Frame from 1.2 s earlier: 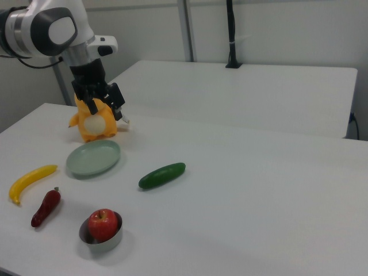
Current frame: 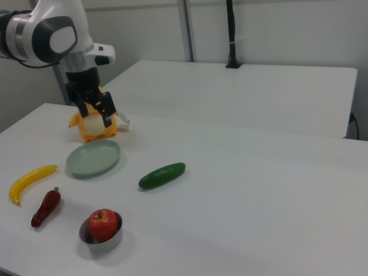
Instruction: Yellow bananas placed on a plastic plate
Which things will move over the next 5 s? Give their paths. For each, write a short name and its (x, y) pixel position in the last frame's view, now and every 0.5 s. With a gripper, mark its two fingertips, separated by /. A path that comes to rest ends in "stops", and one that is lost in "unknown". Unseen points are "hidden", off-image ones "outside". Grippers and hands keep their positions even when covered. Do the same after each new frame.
yellow banana: (30, 180) (30, 180) (30, 180) (30, 180) (30, 180) (30, 180) (30, 180) (31, 176) (32, 169) (38, 162) (62, 154)
gripper: (109, 126)/(88, 117) (78, 134)/(62, 123) (53, 146)/(39, 135) (43, 160)/(29, 150) (40, 167)/(26, 158) (39, 176)/(25, 167) (40, 178)/(26, 169) (38, 177)/(31, 173) (37, 175)/(33, 172) (41, 159)/(36, 156) (74, 146)/(70, 143)

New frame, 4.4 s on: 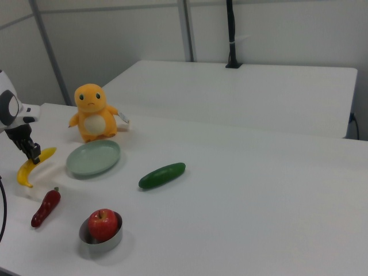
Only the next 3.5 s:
yellow banana: (33, 164) (57, 156) (82, 148) (92, 150) (97, 155) stops
gripper: (38, 163)/(34, 160) (67, 148)/(63, 145) (90, 142)/(86, 138) (100, 146)/(89, 137) (94, 140)/(79, 133) (87, 125)/(69, 121) (97, 123)/(80, 117) (93, 121)/(73, 116)

